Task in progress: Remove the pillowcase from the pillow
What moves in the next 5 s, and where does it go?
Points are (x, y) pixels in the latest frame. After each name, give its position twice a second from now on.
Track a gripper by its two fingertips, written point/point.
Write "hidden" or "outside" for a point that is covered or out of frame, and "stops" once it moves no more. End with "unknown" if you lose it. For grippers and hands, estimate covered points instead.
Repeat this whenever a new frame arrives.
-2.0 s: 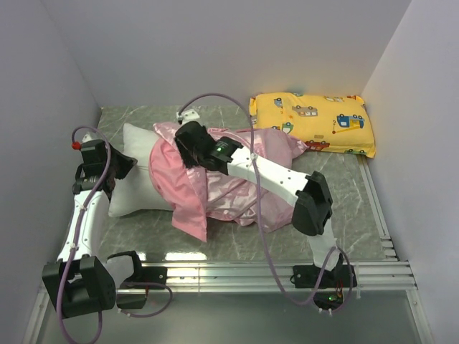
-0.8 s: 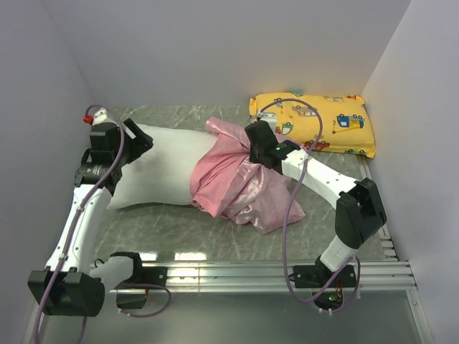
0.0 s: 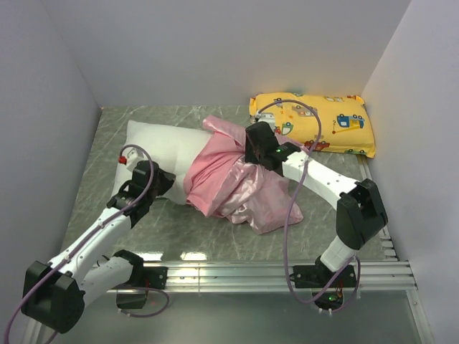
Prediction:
white pillow: (197, 168) (191, 166) (189, 161) (185, 158) (169, 163) (173, 168) (182, 159) (182, 159) (181, 159) (182, 157) (184, 152)
pink satin pillowcase: (242, 176) (238, 173) (236, 167) (234, 163) (233, 167) (248, 166) (245, 165) stops
robot's left gripper: (173, 176)/(173, 176) (170, 160)/(170, 160) (171, 154)/(171, 154) (170, 153)/(170, 153) (126, 134)/(126, 134) (141, 144)/(145, 141) (154, 136)/(167, 127) (154, 122)/(174, 112) (156, 158)/(175, 145) (162, 179)/(178, 161) (178, 158)/(178, 157)
robot's right gripper: (248, 155)/(260, 155) (237, 151)/(260, 147) (208, 220)/(224, 204) (215, 210)/(220, 207) (265, 188)/(265, 188) (263, 139)/(263, 139) (236, 137)/(236, 137) (234, 135)/(234, 135) (233, 135)/(233, 135) (233, 135)/(233, 135) (228, 134)/(242, 133)

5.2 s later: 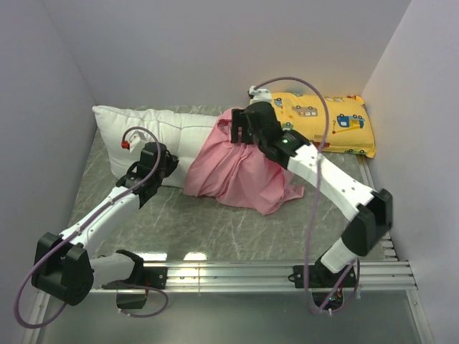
white pillow: (184, 148) (184, 148) (183, 148) (181, 154) (180, 168) (180, 166) (181, 161) (181, 162) (169, 155) (158, 162) (160, 162)
pink satin pillowcase: (240, 166) (239, 158) (240, 153) (249, 155) (263, 168) (261, 171) (258, 173) (261, 171) (259, 161) (273, 167) (308, 164)
robot's left gripper: (175, 158)/(175, 158) (174, 157)/(175, 157) (174, 157)/(174, 157) (160, 148)/(160, 148) (155, 149)/(156, 149) (156, 146)/(167, 137) (177, 164)/(195, 156) (196, 177)/(197, 177) (162, 145)/(162, 145) (144, 147)/(144, 147) (147, 151)/(147, 151)
robot's right gripper: (233, 131)/(254, 130) (235, 173)/(258, 169) (223, 177)/(235, 176) (268, 166)/(268, 166) (296, 160)/(296, 160) (271, 173)/(286, 176) (249, 184)/(271, 184) (244, 193)/(251, 193) (270, 174)/(270, 174) (304, 168)/(304, 168) (342, 124)/(342, 124)

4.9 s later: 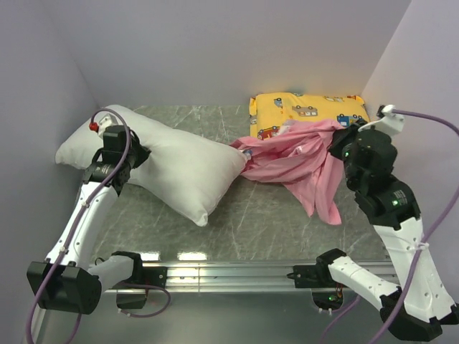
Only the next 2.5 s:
pink satin pillowcase: (301, 161) (333, 178) (320, 198) (309, 214) stops
robot's left gripper: (146, 149)/(146, 149) (153, 153)/(153, 153) (159, 159)/(160, 159) (168, 163)/(183, 159) (153, 155)/(174, 151) (154, 158)/(175, 154)
robot's right gripper: (336, 130)/(336, 130) (338, 119)/(338, 119) (286, 204)/(286, 204) (277, 164)/(295, 170) (285, 154)/(307, 160) (284, 156)/(307, 161)

